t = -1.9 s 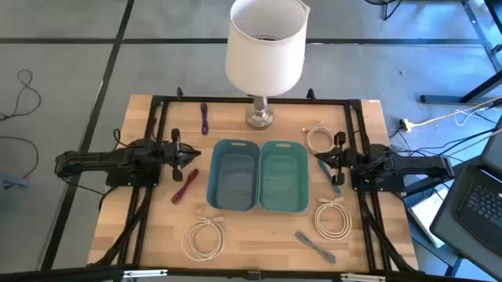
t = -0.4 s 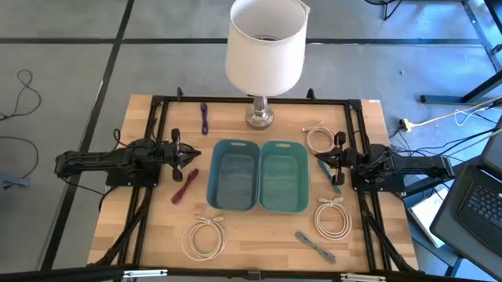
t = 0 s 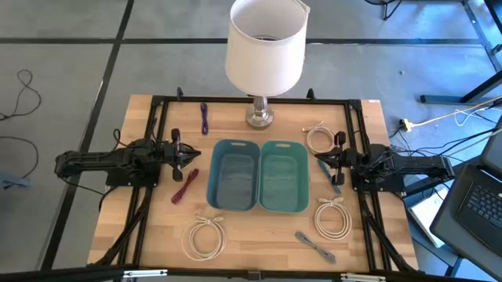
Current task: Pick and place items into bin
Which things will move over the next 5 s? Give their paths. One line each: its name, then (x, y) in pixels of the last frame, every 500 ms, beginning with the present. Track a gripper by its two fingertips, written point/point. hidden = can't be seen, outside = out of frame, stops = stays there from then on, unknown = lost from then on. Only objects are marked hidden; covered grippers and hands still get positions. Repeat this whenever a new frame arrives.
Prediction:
robot's left gripper: (202, 153)/(202, 154) (202, 153)/(202, 154) (200, 147)/(200, 147) (198, 144)/(198, 144) (189, 123)/(189, 123) (188, 115)/(190, 117) (202, 115)/(204, 116) (198, 113)/(205, 115) (199, 118)/(207, 120) (204, 115)/(209, 117) (204, 106)/(204, 107)
robot's right gripper: (315, 156)/(315, 155) (316, 167)/(316, 166) (317, 164)/(316, 164) (321, 149)/(321, 148) (317, 147)/(317, 147) (319, 141)/(320, 141) (314, 142)/(315, 142) (309, 146)/(309, 145) (310, 144)/(310, 144) (307, 147)/(307, 147) (305, 153)/(305, 153)

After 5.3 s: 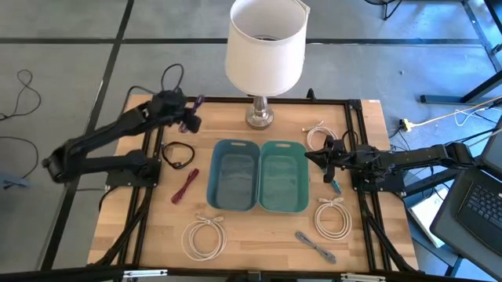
purple cable bundle: (192, 114) (212, 148) (229, 167) (237, 161) (239, 161) hidden hidden hidden hidden (237, 175) (237, 175)
robot's left gripper: (194, 112)/(194, 112) (220, 155)/(220, 155) (239, 162)/(240, 162) (239, 162)/(240, 163) (234, 152)/(235, 153) (229, 168)/(229, 169) (241, 174)/(241, 175) (240, 175)/(239, 176) (240, 174)/(240, 176) (240, 165)/(238, 172) (224, 154)/(223, 162)

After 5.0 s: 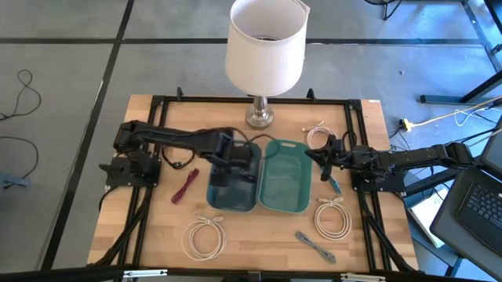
red cable bundle: (185, 186) (185, 186) (185, 186) (185, 186) (184, 186) (182, 184) (192, 174) (218, 160) (232, 165) (233, 171) (232, 172)
robot's left gripper: (224, 154)/(223, 162) (187, 162)/(190, 170) (177, 174)/(182, 180) (179, 181)/(185, 187) (179, 185)/(185, 190) (177, 191)/(177, 191) (189, 176)/(189, 176) (220, 159)/(220, 160) (228, 166)/(228, 167) (229, 170)/(228, 170) (229, 173)/(229, 174)

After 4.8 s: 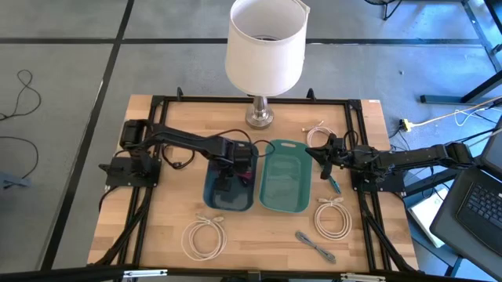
robot's left gripper: (230, 172)/(230, 172) (229, 173)/(229, 174) (230, 164)/(227, 173) (226, 156)/(224, 167) (230, 170)/(229, 181) (207, 191)/(206, 203) (204, 182)/(204, 193) stops
robot's right gripper: (305, 150)/(305, 149) (305, 150)/(305, 149) (305, 150)/(305, 150) (305, 150)/(305, 150) (305, 157)/(305, 156) (313, 169)/(313, 169) (337, 179)/(338, 179) (335, 187)/(336, 186) (334, 180)/(337, 177) (313, 190)/(319, 183) (321, 174)/(329, 168)

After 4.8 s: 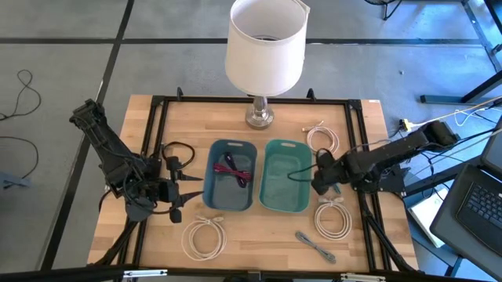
teal cable bundle: (329, 176) (329, 176) (329, 176) (329, 176) (329, 176) (329, 176) (329, 176) (328, 176) (327, 175) (317, 174) (302, 173)
robot's right gripper: (321, 179)/(328, 173) (326, 164)/(334, 158) (325, 172)/(332, 168) (331, 187)/(339, 182) (334, 191)/(342, 185) (333, 191)/(341, 186) (333, 193)/(341, 188) (335, 190)/(337, 188) (334, 186)/(334, 186) (345, 173)/(345, 173) (317, 172)/(317, 172)

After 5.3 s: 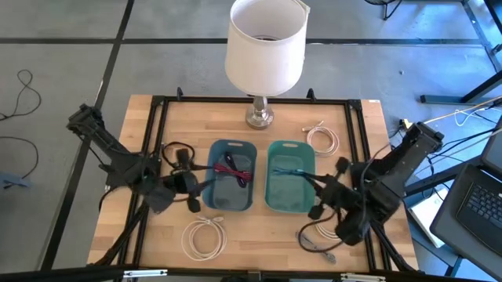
teal cable bundle: (293, 172) (254, 189) (245, 183) (240, 175) (233, 166) (221, 153) (223, 154) (227, 159) hidden hidden hidden
robot's left gripper: (215, 168)/(217, 179) (243, 181)/(240, 192) (250, 166)/(248, 178) (250, 165)/(247, 177) (251, 161)/(250, 163) (230, 148)/(230, 150) (233, 159)/(233, 160) (224, 164)/(223, 166) (228, 165)/(227, 166) (226, 163)/(225, 164) (233, 159)/(229, 164)
robot's right gripper: (302, 174)/(302, 174) (272, 179)/(272, 179) (261, 173)/(261, 173) (254, 159)/(254, 159) (255, 160)/(255, 160) (296, 152)/(298, 147) (302, 157)/(306, 148) (302, 155)/(306, 147) stops

